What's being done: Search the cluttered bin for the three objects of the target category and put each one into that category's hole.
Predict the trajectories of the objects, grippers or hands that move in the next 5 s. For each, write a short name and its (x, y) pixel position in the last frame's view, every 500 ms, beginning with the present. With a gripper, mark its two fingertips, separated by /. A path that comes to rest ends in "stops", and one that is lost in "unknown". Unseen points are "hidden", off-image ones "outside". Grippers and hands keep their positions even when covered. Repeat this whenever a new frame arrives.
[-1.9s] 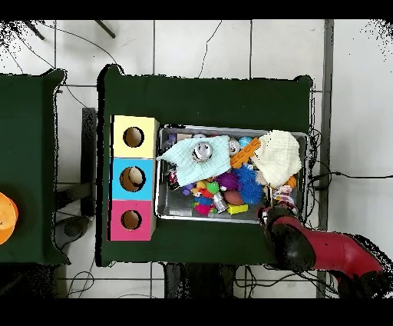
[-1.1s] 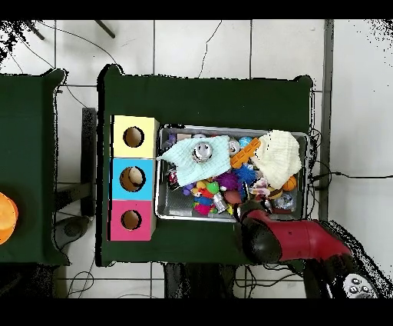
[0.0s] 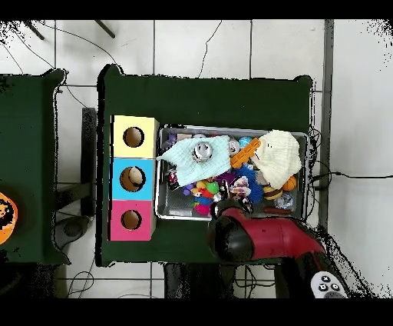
polka-dot cloth: (239, 188) (252, 202) (253, 204) (256, 204) (253, 204) (251, 205) (251, 206) (255, 206) (259, 205) (257, 204) (256, 204)
gripper: (230, 195)/(231, 195) (237, 202)/(248, 199) (239, 198)/(251, 196) (245, 200)/(257, 198) (242, 200)/(254, 198) (231, 206)/(243, 203) (229, 210)/(240, 207) (240, 208)/(251, 206) (246, 208)/(257, 206) (250, 209)/(250, 209) (245, 206)/(245, 206)

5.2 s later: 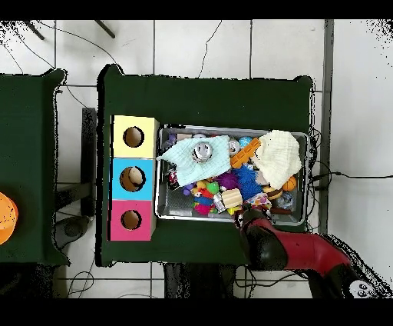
polka-dot cloth: (256, 204) (258, 204) (257, 204) (256, 204) (256, 204) (256, 205) (258, 206) (263, 208) (266, 208) (265, 205) (266, 204)
gripper: (249, 203)/(249, 203) (247, 203)/(259, 201) (239, 209)/(250, 206) (232, 216)/(243, 213) (231, 217)/(242, 213) (232, 217)/(243, 213) (241, 217)/(252, 213) (259, 220)/(271, 217) (261, 219)/(273, 216) (255, 214)/(266, 210) (254, 210)/(265, 207)

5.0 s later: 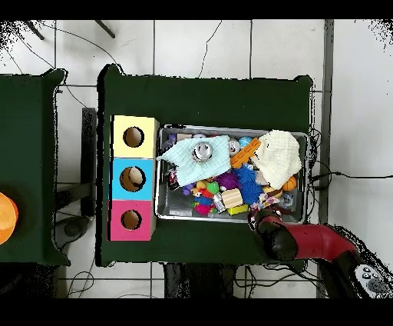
polka-dot cloth: (266, 204) (270, 204) (271, 205) (271, 205) (270, 205) (270, 205) (270, 205) (270, 205) (272, 202) (273, 196) (270, 188)
gripper: (254, 211)/(264, 207) (259, 208)/(265, 206) (264, 206)/(264, 206) (263, 205)/(263, 205) (261, 204)/(261, 204) (260, 203)/(260, 203) (261, 203)/(261, 203) (260, 203)/(260, 203) (263, 203)/(263, 203) (267, 201)/(267, 201) (267, 193)/(267, 193)

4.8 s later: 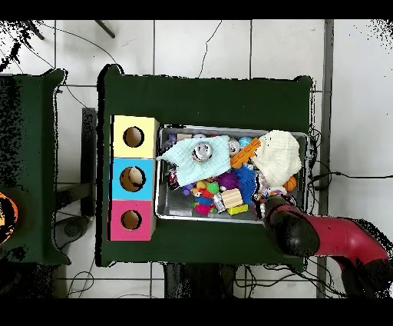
polka-dot cloth: (273, 191) (266, 183) (243, 180) (200, 175) (178, 175) (176, 171) (172, 165) (159, 157) (152, 150) (144, 146) (142, 146)
gripper: (267, 195)/(267, 195) (262, 190)/(262, 190) (240, 185)/(240, 185) (200, 181)/(200, 181) (177, 184)/(177, 184) (178, 180)/(178, 180) (171, 171)/(171, 171) (160, 164)/(160, 164) (152, 157)/(152, 157) (144, 154)/(144, 154) (142, 155)/(142, 155)

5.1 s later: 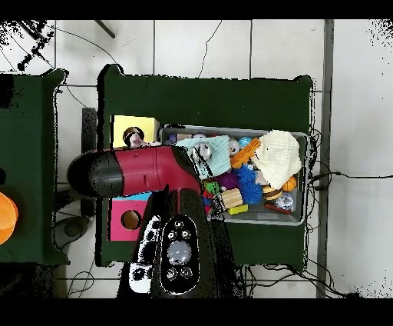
polka-dot cloth: (142, 146) (144, 146) (143, 141) (142, 136) (140, 127) (135, 123) (134, 121) (135, 123) (135, 124) stops
gripper: (143, 155)/(143, 155) (148, 154)/(148, 154) (147, 149)/(147, 149) (146, 142)/(146, 142) (144, 134)/(144, 134) (138, 130)/(138, 130) (136, 129)/(136, 129) (136, 131)/(136, 131) (137, 134)/(137, 134) (139, 136)/(139, 136) (142, 134)/(142, 134)

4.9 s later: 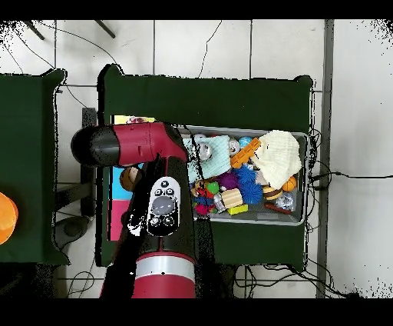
polka-dot cloth: (137, 128) (138, 124) (136, 120) (136, 120) (136, 120) (133, 121) (130, 123) (129, 125) (129, 126) (129, 127) (130, 129)
orange plastic bowl: (0, 218) (0, 218) (0, 218) (0, 219) (0, 220) (0, 224) (0, 229) (7, 238) stops
gripper: (138, 136)/(138, 136) (141, 136)/(141, 136) (142, 130)/(142, 130) (141, 124)/(141, 124) (141, 124)/(141, 124) (141, 125)/(141, 125) (138, 126)/(138, 126) (132, 131)/(132, 131) (129, 133)/(129, 133) (131, 135)/(131, 135) (132, 136)/(132, 136)

